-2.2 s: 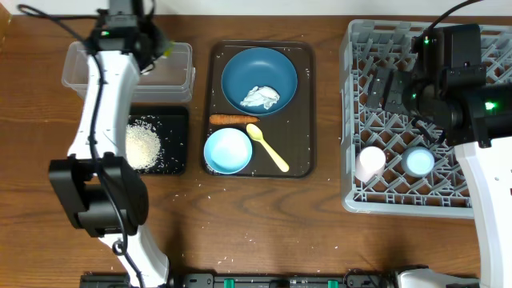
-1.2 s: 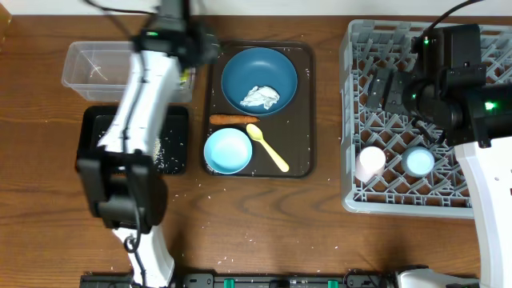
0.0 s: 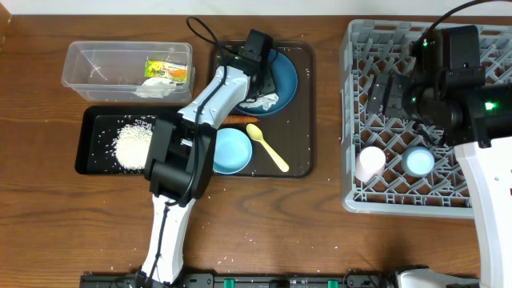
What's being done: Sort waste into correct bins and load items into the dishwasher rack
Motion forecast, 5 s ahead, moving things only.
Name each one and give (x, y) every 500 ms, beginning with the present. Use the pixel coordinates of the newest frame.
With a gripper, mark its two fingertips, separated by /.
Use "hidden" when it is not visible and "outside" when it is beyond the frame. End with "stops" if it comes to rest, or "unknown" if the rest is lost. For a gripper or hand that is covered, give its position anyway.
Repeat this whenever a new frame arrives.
crumpled white napkin: (260, 98) (258, 101) (258, 100) (259, 99) (253, 95) (218, 83) (183, 71) (162, 64) hidden hidden (170, 65)
robot's left gripper: (250, 92)/(269, 86) (259, 90)/(260, 89) (258, 79)/(259, 79) (234, 70)/(258, 64) (249, 96)/(274, 91) (261, 94)/(262, 94) (220, 56)/(221, 56) (154, 69)/(168, 60) (162, 75)/(182, 63) (179, 100)/(201, 93) (158, 103)/(180, 95)
robot's right gripper: (370, 92)/(419, 101) (370, 93)/(419, 101) (370, 94)/(419, 101) (370, 94)/(419, 101) (370, 96)/(419, 103) (370, 97)/(419, 103) (371, 100)/(420, 105) (370, 98)/(419, 104) (370, 95)/(419, 101) (332, 83)/(376, 84) (284, 77)/(311, 81)

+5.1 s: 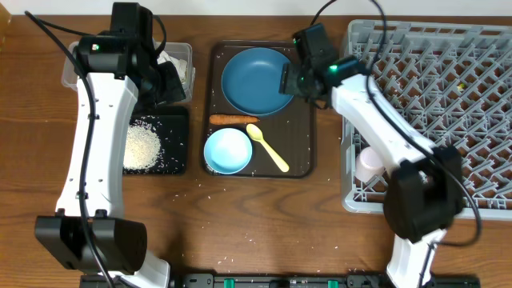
dark blue plate: (259, 81) (260, 84) (322, 54) (429, 34) hidden hidden (508, 70) (489, 70) (480, 62) (483, 72) (476, 83)
robot's left gripper: (156, 103)/(178, 96) (153, 104)/(180, 95) (147, 105)/(185, 93) stops
robot's right gripper: (285, 82)/(308, 86) (292, 100)/(294, 101) (313, 73)/(313, 73) outside outside outside outside outside outside (506, 40)/outside (463, 54)/(488, 37)

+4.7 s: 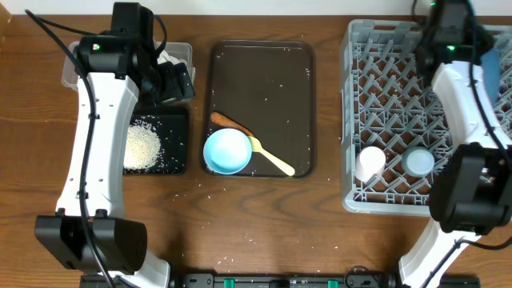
dark blue plate: (485, 75) (470, 88) hidden hidden (468, 92) stops
light blue bowl: (228, 150) (228, 150) (228, 150) (228, 150) (228, 150) (232, 139) (240, 119) (259, 100) (329, 81) (398, 62) (422, 59)
robot's right gripper: (477, 52)/(494, 38) (461, 53)/(491, 34) (393, 17)/outside (269, 86)/(283, 82) (242, 135)/(257, 133) (241, 140)/(251, 138) (248, 141)/(248, 141) (303, 65)/(303, 65) (431, 30)/(431, 30) (436, 40)/(436, 40) (424, 51)/(424, 51)

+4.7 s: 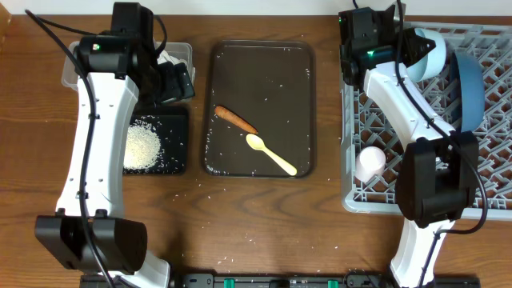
light blue bowl: (426, 54) (419, 62) (428, 64) (414, 70) (396, 78) hidden (392, 82) stops
yellow spoon: (270, 154) (270, 154) (270, 154) (270, 154) (270, 154) (270, 154) (270, 154) (269, 156) (268, 156) (268, 156) (274, 139)
robot's right gripper: (433, 44)/(433, 44) (423, 51)/(423, 51) (440, 52)/(440, 52) (408, 56)/(412, 53) (378, 68)/(408, 47) (325, 58)/(368, 35) (259, 122)/(278, 103) (256, 158)/(265, 147) (264, 161)/(273, 149) (268, 157)/(268, 156) (274, 136)/(275, 135)

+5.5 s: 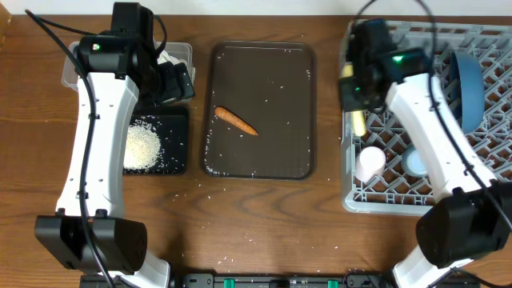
yellow spoon: (354, 99) (365, 94) (362, 95) (360, 94) stops
carrot: (235, 120) (235, 120) (235, 120) (235, 120) (235, 120) (235, 120) (235, 120) (235, 121) (219, 115) (183, 125) (143, 152)
robot's left gripper: (146, 106)/(186, 93) (146, 106)/(186, 93) (146, 106)/(186, 93) (146, 93)/(187, 78) (193, 94)/(220, 65) (219, 124)/(235, 103) (225, 122)/(235, 110) (230, 127)/(235, 122) (225, 121)/(228, 117) (143, 109)/(147, 101) (129, 157)/(130, 149)
robot's right gripper: (357, 98)/(358, 98) (367, 89)/(370, 89) (360, 84)/(376, 84) (361, 77)/(401, 77) (363, 84)/(405, 84) (364, 91)/(406, 91) stops

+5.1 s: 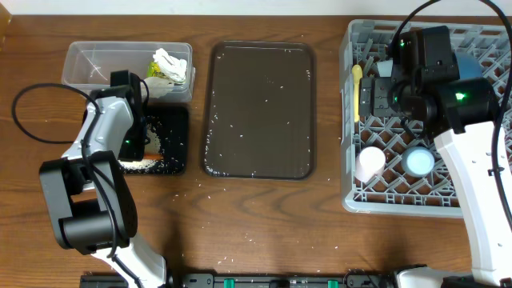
robot's left gripper: (130, 161)/(131, 151) (127, 162)/(131, 144) (107, 148)/(114, 110) (107, 149)/(115, 110) (107, 149)/(115, 110) (107, 149)/(115, 110) (107, 149)/(115, 110) (107, 149)/(115, 110) (106, 149)/(113, 110) (107, 150)/(128, 118) (124, 174)/(157, 158)
robot's right gripper: (362, 94)/(408, 93) (363, 95)/(407, 94) (428, 112)/(498, 111) (468, 201)/outside (404, 123)/(461, 124) (382, 154)/(424, 159) (376, 161)/(416, 164) stops

